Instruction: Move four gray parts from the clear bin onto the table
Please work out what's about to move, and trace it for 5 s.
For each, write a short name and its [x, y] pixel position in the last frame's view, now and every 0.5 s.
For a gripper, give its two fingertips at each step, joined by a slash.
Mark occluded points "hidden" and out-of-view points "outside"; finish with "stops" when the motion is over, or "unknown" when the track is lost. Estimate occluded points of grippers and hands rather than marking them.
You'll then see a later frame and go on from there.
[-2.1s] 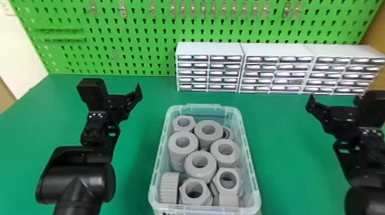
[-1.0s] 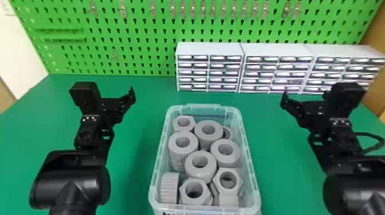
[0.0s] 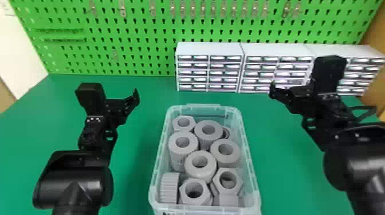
robot's left gripper: [106, 89]/[137, 89] [108, 89]/[138, 90] [109, 89]/[139, 90] [110, 90]/[140, 91] [113, 90]/[143, 92] [117, 91]/[147, 93] [120, 91]/[149, 93] [121, 92]/[150, 94] [123, 92]/[152, 94] [126, 92]/[155, 94] [128, 91]/[157, 93]
robot's right gripper: [274, 82]/[310, 79] [258, 80]/[292, 76] [247, 73]/[279, 67] [238, 71]/[270, 64] [236, 77]/[266, 70] [224, 91]/[252, 84] [214, 100]/[240, 91] [208, 106]/[232, 96] [206, 111]/[229, 100] [205, 116]/[227, 104] [207, 120]/[228, 108]

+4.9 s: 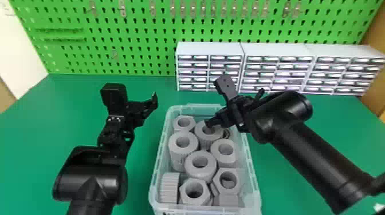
ribbed gray round nut: [208, 134] [208, 134] [208, 134] [209, 133] [209, 133] [210, 132] [209, 128] [207, 121] [206, 113] [206, 107] [209, 104]
gray hex nut: [183, 126] [183, 126] [183, 126] [184, 126] [184, 126] [185, 126] [182, 126] [180, 122] [180, 118] [182, 117] [190, 123]
robot's right gripper: [207, 120]/[228, 107] [204, 123]/[225, 112] [205, 125]/[223, 116] [206, 127]/[224, 118] [212, 126]/[219, 123] [214, 126]/[220, 124] [212, 120]/[218, 118] [210, 113]/[216, 111] [209, 104]/[216, 102] [210, 99]/[216, 96] [214, 96]/[220, 94]

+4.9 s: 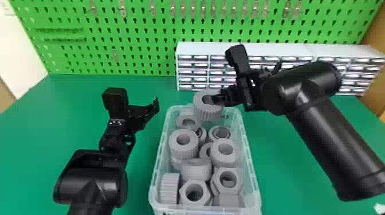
ribbed gray round nut: [208, 105] [212, 100] [224, 95] [245, 97] [270, 107] [287, 120] [275, 134] [269, 151] [269, 156] [270, 159] [270, 161]
gray hex nut: [188, 124] [195, 120] stops
robot's right gripper: [213, 97]/[219, 94] [217, 91]/[224, 89] [229, 87]/[236, 84] [252, 88]/[259, 86] [278, 99]/[286, 98] [295, 112]/[304, 112] [282, 127]/[290, 127] [276, 143]/[283, 143] [275, 150]/[282, 149] [275, 154]/[282, 154] [271, 156]/[288, 154]

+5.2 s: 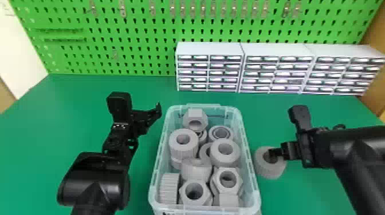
robot's right gripper: [271, 152]/[289, 151] [271, 136]/[290, 134] [266, 119]/[284, 116] [251, 107]/[269, 103] [224, 106]/[241, 100] [205, 120]/[221, 113] [205, 132]/[221, 124] [209, 143]/[224, 136] [208, 149]/[223, 142] [208, 152]/[223, 144] [207, 155]/[223, 147]

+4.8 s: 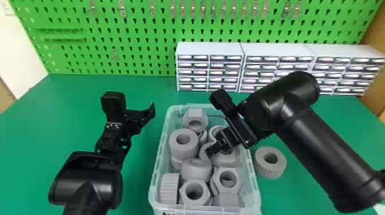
smooth gray round nut: [226, 153] [226, 154] [225, 154] [225, 153] [223, 140] [222, 129] [229, 120] [243, 117] [257, 116] [272, 116] [285, 120]
robot's left gripper: [126, 101]/[154, 104] [125, 101]/[153, 103] [125, 101]/[153, 104] [124, 101]/[152, 104] [124, 101]/[152, 104] [126, 103]/[154, 106] [127, 104]/[154, 107] [127, 105]/[155, 108] [128, 105]/[156, 109] [130, 106]/[158, 110] [133, 106]/[160, 110]
robot's right gripper: [207, 154]/[223, 146] [208, 158]/[223, 150] [212, 159]/[219, 155] [213, 156]/[218, 153] [209, 143]/[215, 140] [209, 131]/[214, 128] [216, 123]/[221, 120] [230, 118]/[236, 116] [243, 118]/[249, 116] [258, 116]/[264, 115] [270, 120]/[276, 119]

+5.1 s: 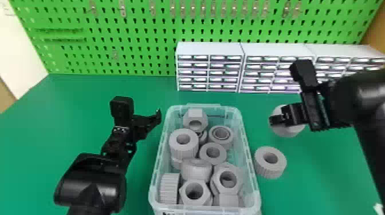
ribbed gray round nut: [270, 162] [270, 162] [270, 162] [270, 162] [270, 162] [263, 155] stops
smooth gray round nut: [288, 121] [290, 134] [292, 146] [297, 158] [299, 171] [299, 184] [297, 191] [295, 192] [292, 190] stops
robot's right gripper: [272, 121]/[279, 120] [274, 135]/[280, 134] [277, 146]/[283, 145] [281, 158]/[288, 157] [283, 170]/[290, 169] [283, 184]/[290, 183] [281, 194]/[288, 192] [277, 196]/[286, 194] [268, 190]/[287, 186] [264, 175]/[282, 170] [263, 156]/[282, 151]

